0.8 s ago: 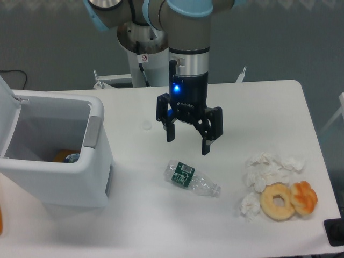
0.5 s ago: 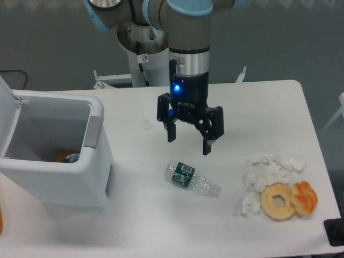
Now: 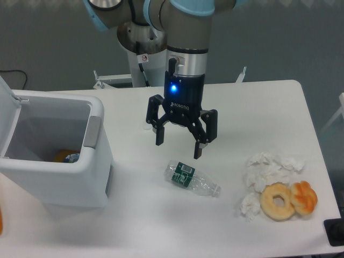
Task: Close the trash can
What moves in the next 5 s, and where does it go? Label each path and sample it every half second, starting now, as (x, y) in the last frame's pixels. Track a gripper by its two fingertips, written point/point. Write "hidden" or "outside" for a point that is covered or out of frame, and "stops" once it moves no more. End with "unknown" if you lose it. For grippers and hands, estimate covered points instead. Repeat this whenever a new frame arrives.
white trash can lid: (3, 112) (3, 112) (3, 112) (3, 112) (3, 112) (3, 112) (3, 112) (3, 111) (4, 109) (7, 108) (16, 114)
gripper: (195, 158)/(160, 145) (191, 154)/(150, 145) (123, 126)/(70, 116) (21, 85)/outside outside outside outside outside outside outside (7, 110)/outside

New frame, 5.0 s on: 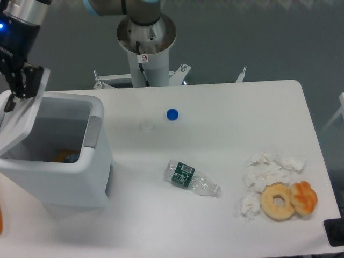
white trash can lid: (16, 114) (22, 119) (28, 123) (34, 124) (37, 126) (40, 127) stops
gripper: (7, 110)/outside (29, 118)/outside (48, 125)/(8, 105) (57, 127)/(17, 107) (69, 133)/(29, 114) (76, 135)/(36, 117) (77, 136)/(38, 118) (77, 136)/(38, 118) (76, 136)/(37, 118) (76, 135)/(38, 117) (79, 132)/(39, 114)

